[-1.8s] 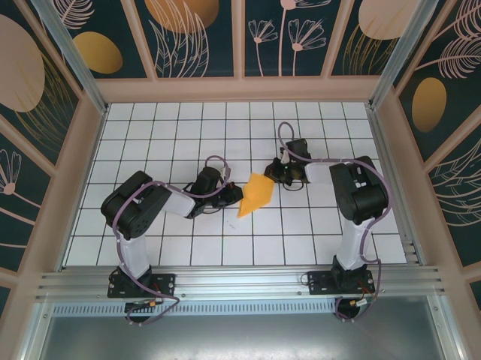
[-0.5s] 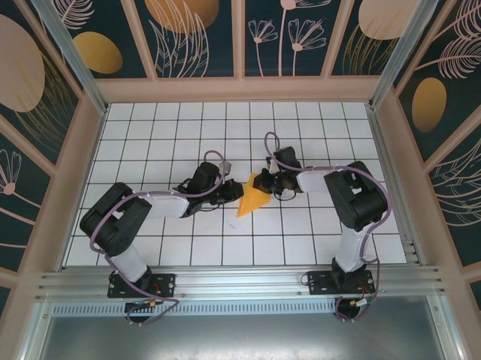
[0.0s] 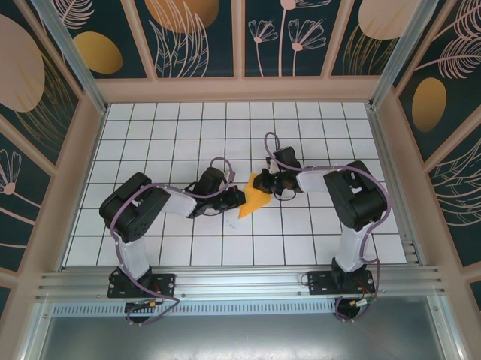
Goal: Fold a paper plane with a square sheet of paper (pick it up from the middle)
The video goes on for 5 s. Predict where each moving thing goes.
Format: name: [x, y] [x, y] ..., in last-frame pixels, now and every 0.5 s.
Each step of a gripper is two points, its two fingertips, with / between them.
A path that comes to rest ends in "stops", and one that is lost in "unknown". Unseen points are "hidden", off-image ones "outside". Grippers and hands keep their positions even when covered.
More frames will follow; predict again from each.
robot's left gripper: [246, 200]/[246, 200] [245, 200]/[246, 200] [244, 201]/[244, 201] [247, 203]/[248, 203] [245, 209]/[246, 208] [243, 212]/[243, 212] [240, 212]/[240, 212] [236, 215]/[237, 215] [231, 215]/[231, 215] [245, 202]/[245, 202] [244, 205]/[244, 205]
robot's right gripper: [253, 186]/[254, 186] [246, 192]/[246, 192] [250, 196]/[250, 196] [250, 196]/[250, 196] [250, 196]/[250, 196] [249, 195]/[249, 195] stops

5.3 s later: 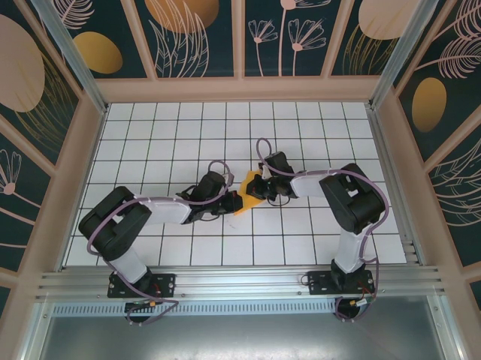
robot's left gripper: [242, 204]/[242, 203] [239, 202]/[240, 202] [242, 204]/[242, 204] [241, 205]/[242, 205] [241, 205]/[242, 205] [240, 206]/[242, 205] [239, 189]/[245, 188] [237, 196]/[241, 195] [239, 198]/[243, 197] [240, 198]/[243, 197] [244, 202]/[249, 200]
robot's right gripper: [247, 192]/[247, 193] [247, 192]/[247, 193] [247, 192]/[248, 192] [257, 182]/[258, 182] [264, 168]/[265, 169] [267, 163]/[273, 166] [269, 178]/[277, 183] [266, 178]/[275, 184] [265, 177]/[274, 183] [261, 179]/[271, 187] [268, 194]/[278, 204]

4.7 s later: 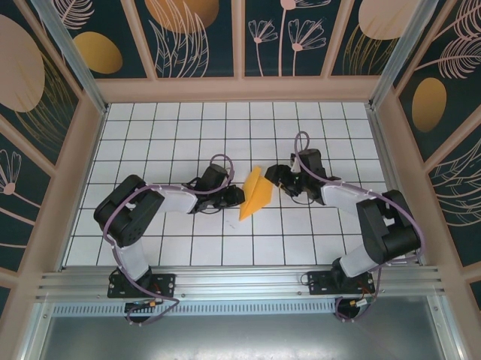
robot's left gripper: [241, 200]/[244, 199] [245, 203]/[251, 202] [246, 202]/[253, 201] [242, 195]/[253, 193] [241, 199]/[250, 197] stops
robot's right gripper: [266, 176]/[276, 184] [267, 192]/[276, 202] [266, 190]/[276, 200] [267, 187]/[278, 197] [267, 187]/[278, 198] [266, 187]/[277, 198] [265, 187]/[277, 198] [261, 185]/[273, 195] stops

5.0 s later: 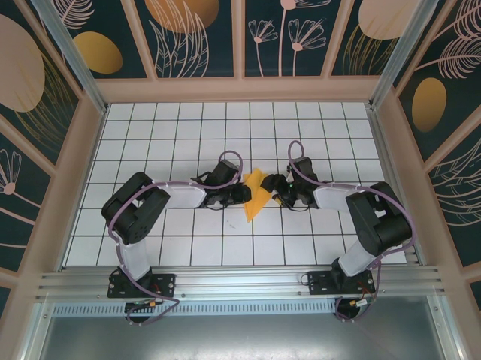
orange folded paper: [256, 192] [260, 193] [260, 193] [258, 191] [260, 186] [265, 179] [247, 189] [235, 195] stops
robot's left gripper: [245, 198]/[250, 197] [251, 200]/[256, 199] [251, 200]/[256, 199] [251, 200]/[256, 199] [245, 203]/[253, 201] [238, 194]/[244, 191] [214, 193]/[218, 189] [204, 198]/[208, 192] [222, 195]/[224, 193] [221, 197]/[222, 195] [224, 201]/[225, 200]
robot's right gripper: [262, 187]/[272, 197] [259, 185]/[269, 195] [258, 188]/[266, 194] [258, 190]/[262, 192] [261, 186]/[262, 187] [269, 175]/[272, 176] [246, 186]/[250, 185] [235, 192]/[239, 191] [248, 179]/[252, 178] [242, 189]/[256, 188] [242, 193]/[247, 193]

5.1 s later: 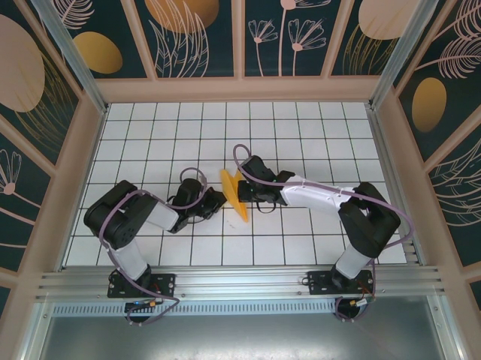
robot's left gripper: [227, 200]/[227, 199] [236, 198]/[237, 197] [235, 200]/[236, 199] [220, 206]/[222, 204] [211, 199]/[216, 192] [216, 188]/[222, 179] [219, 191]/[223, 183] [223, 189]/[227, 182] [226, 187]/[228, 184] [229, 185]/[230, 183] [231, 184]/[231, 182]
robot's right gripper: [242, 193]/[245, 193] [237, 193]/[238, 193] [235, 197]/[236, 197] [231, 200]/[231, 200] [228, 201]/[228, 201] [227, 201]/[228, 201] [223, 203]/[232, 201] [235, 205]/[245, 198] [241, 203]/[250, 193] [251, 211]/[256, 198] [247, 207]/[252, 195]

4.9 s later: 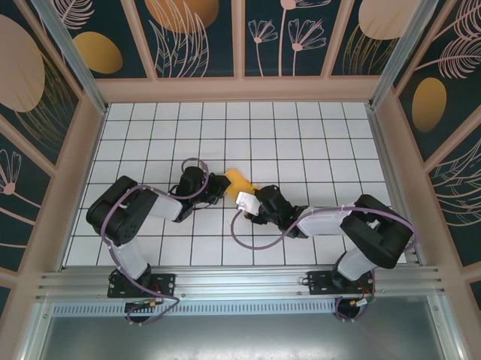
orange folded paper: [241, 187] [240, 184] [234, 180] [235, 183] [236, 187] stops
robot's left gripper: [230, 184]/[231, 182] [231, 183]/[232, 181] [227, 182]/[231, 176] [220, 178]/[225, 170] [221, 175]/[227, 170] [232, 179]/[237, 175] [235, 181]/[239, 177] [234, 179]/[237, 176] stops
robot's right gripper: [247, 208]/[252, 195] [250, 199]/[251, 195] [246, 188]/[247, 187] [239, 196]/[240, 196] [236, 193]/[237, 193] [241, 195]/[241, 195] [241, 194]/[242, 195] [243, 192]/[250, 192] [242, 197]/[249, 191] [248, 197]/[251, 193] [245, 199]/[246, 199]

